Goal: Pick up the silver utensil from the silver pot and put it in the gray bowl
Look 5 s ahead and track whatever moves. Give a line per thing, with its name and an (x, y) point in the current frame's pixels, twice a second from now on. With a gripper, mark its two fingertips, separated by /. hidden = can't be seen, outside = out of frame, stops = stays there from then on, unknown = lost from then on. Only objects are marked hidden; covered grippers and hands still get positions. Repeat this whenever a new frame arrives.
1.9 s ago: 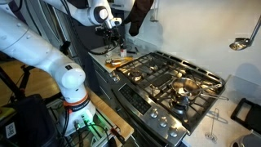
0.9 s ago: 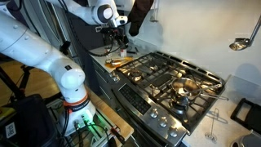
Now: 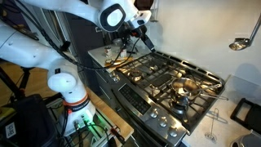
gripper: (154, 51)/(148, 46) (156, 52)/(150, 46) (165, 63)/(161, 54) (177, 80)/(175, 67) (180, 81)/(179, 68) (188, 84)/(188, 71) (200, 91)/(200, 78) (205, 92)/(205, 80) (209, 95)/(208, 83) (210, 94)/(209, 88) (211, 92)/(211, 90)

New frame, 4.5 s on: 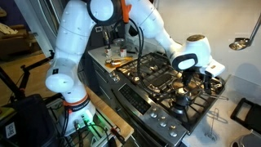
silver ladle: (200, 89) (200, 89) (200, 87) (203, 83) (205, 78) (200, 77) (196, 82) (200, 82) (203, 81) (210, 75) (224, 67)
gripper: (210, 94)/(209, 88) (211, 91)/(211, 90) (212, 88)/(212, 88) (216, 82)/(216, 82) (223, 75)/(223, 75) (215, 76)/(215, 76) (210, 83)/(210, 83) (215, 84)/(215, 83) (218, 81)/(218, 81) (223, 70)/(223, 70) (230, 58)/(230, 57)

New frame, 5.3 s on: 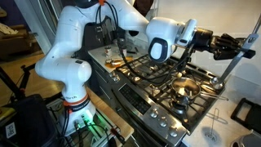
silver ladle: (233, 62) (242, 81) (251, 99) (259, 116) hidden hidden hidden hidden hidden hidden hidden
gripper: (252, 56)/(252, 56) outside outside outside outside outside outside outside outside outside outside

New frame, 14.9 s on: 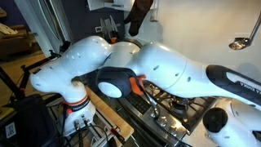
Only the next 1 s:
gripper: outside outside/(259, 143) (206, 134)/(221, 118)

